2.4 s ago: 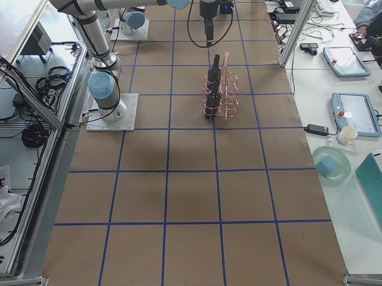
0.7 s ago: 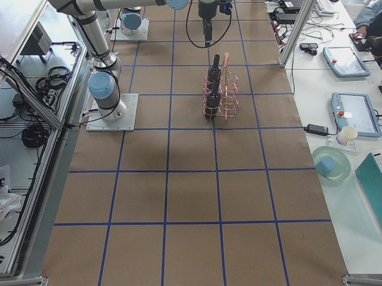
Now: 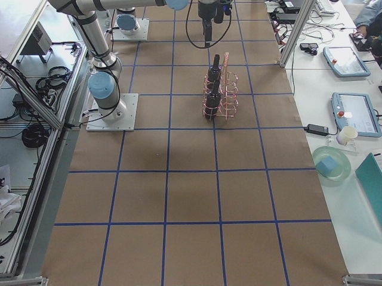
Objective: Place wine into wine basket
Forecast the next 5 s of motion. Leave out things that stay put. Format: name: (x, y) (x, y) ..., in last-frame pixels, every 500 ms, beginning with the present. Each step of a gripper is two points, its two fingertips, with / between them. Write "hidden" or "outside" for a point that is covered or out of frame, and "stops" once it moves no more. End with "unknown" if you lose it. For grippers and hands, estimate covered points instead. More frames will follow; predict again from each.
dark wine bottle: (218, 11) (206, 25) (196, 36) (195, 37) (194, 39) stops
robot's left gripper: outside (205, 12)/(205, 15) (199, 20)/(199, 22) (198, 21)/(197, 24) (198, 17)/(197, 23) outside/(203, 3) outside outside outside outside outside
robot's right gripper: (205, 37)/(207, 49) (205, 37)/(207, 49) (205, 36)/(207, 48) (206, 36)/(207, 48) (205, 35)/(206, 47) (204, 32)/(204, 44) (199, 21)/(197, 32) (194, 12)/(191, 22) (192, 11)/(188, 21) (191, 14)/(188, 24) (192, 17)/(189, 27)

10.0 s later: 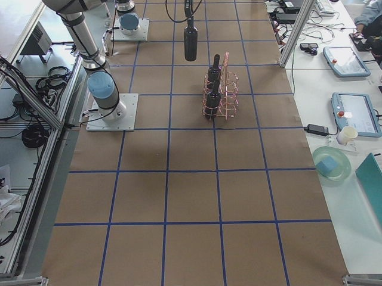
dark wine bottle: (190, 41) (196, 51) (202, 61) (207, 67) (212, 71) (213, 72) (214, 74) (214, 76) (213, 77) (213, 81) (213, 84)
robot's right gripper: (191, 22)/(190, 25) (196, 33)/(196, 37) (203, 45)/(202, 50) (209, 51)/(208, 56) (212, 54)/(212, 59) (215, 56)/(214, 60) (215, 57)/(214, 61) (215, 58)/(214, 63) (214, 61)/(213, 65) (213, 65)/(212, 69) (213, 69)/(212, 74)

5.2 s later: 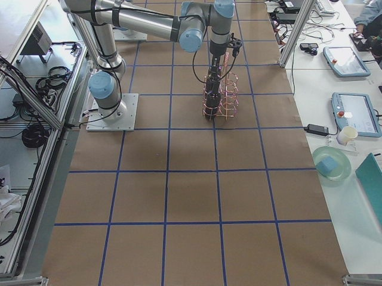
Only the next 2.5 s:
robot's right gripper: (213, 71)/(212, 76) (213, 74)/(212, 79) (215, 74)/(213, 79) (218, 55)/(214, 68) (204, 32)/(202, 44) (199, 28)/(199, 41)

